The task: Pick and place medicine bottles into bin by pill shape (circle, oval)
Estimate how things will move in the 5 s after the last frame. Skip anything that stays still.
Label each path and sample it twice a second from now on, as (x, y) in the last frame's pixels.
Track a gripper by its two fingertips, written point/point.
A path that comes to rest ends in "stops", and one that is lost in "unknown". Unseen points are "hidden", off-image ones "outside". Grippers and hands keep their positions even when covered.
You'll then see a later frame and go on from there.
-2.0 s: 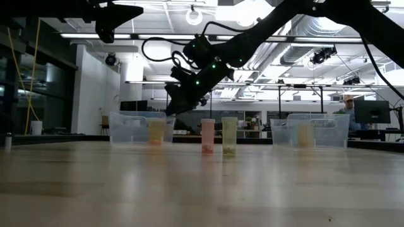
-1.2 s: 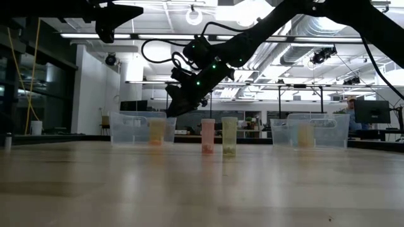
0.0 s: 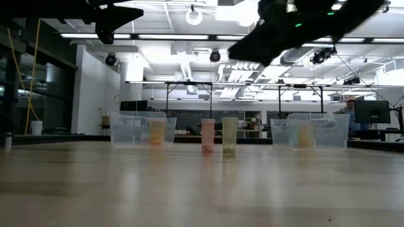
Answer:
robot's right gripper: (226, 55)/(227, 60) (241, 31)/(239, 39) (241, 31)/(239, 39) (235, 37)/(235, 44) (225, 77)/(232, 85) (221, 108)/(230, 112) (225, 113)/(234, 118) (225, 122)/(235, 126) (221, 118)/(230, 123) stops

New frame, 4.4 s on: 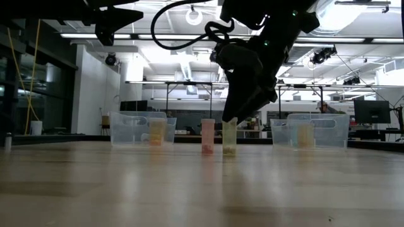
yellow pill bottle: (229, 136) (229, 136) (229, 136) (227, 129) (231, 117) (246, 117) (272, 116) (298, 116) (311, 121) (314, 128) (317, 131)
robot's right gripper: (226, 121)/(233, 125) (222, 119)/(229, 123) (224, 119)/(229, 122) (225, 114)/(228, 117) (227, 100)/(227, 103) (237, 97)/(237, 99) (267, 80)/(268, 80) (306, 91)/(311, 91) (311, 114)/(317, 114) (310, 115)/(316, 116) (310, 120)/(318, 122)

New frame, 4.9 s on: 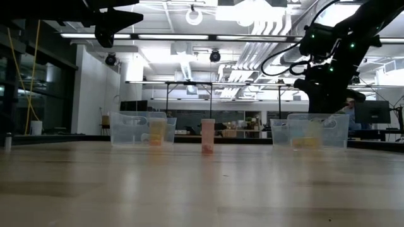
robot's right gripper: (310, 121)/(319, 122) (306, 117)/(316, 118) (262, 69)/(267, 76) (260, 27)/(257, 38) (260, 28)/(258, 39) (255, 47)/(253, 58) (211, 88)/(213, 92) (199, 114)/(202, 113) (206, 121)/(210, 119) (205, 122)/(211, 123) (206, 123)/(210, 124)

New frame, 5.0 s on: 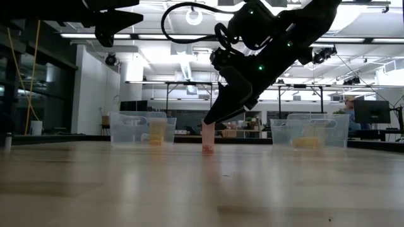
pink pill bottle: (208, 136) (208, 136) (230, 123) (251, 109) (270, 107) (285, 122) (291, 134) stops
robot's right gripper: (206, 123)/(210, 124) (206, 123)/(210, 124) (206, 122)/(208, 123) (227, 100)/(229, 99) (275, 85)/(279, 84) (286, 107)/(291, 106) (287, 127)/(292, 126) (286, 127)/(292, 127) (283, 123)/(295, 122) (262, 75)/(271, 79) (246, 26)/(245, 38)

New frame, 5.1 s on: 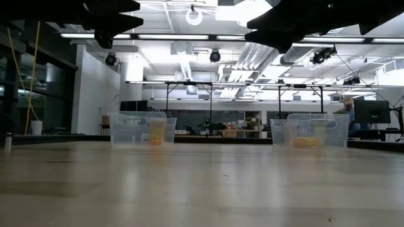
robot's left gripper: (144, 21)/(142, 9) (144, 21)/(142, 9) (123, 29)/(120, 20) (106, 37)/(105, 36) (108, 54)/(108, 54) (106, 51)/(106, 51) stops
robot's right gripper: (246, 27)/(245, 38) (246, 27)/(245, 38) (247, 29)/(245, 40) (247, 29)/(245, 41) (247, 31)/(246, 43) (249, 47)/(250, 57) (283, 62)/(283, 63) (314, 49)/(314, 49) (330, 44)/(330, 44) (325, 49)/(325, 49) (324, 56)/(324, 56)

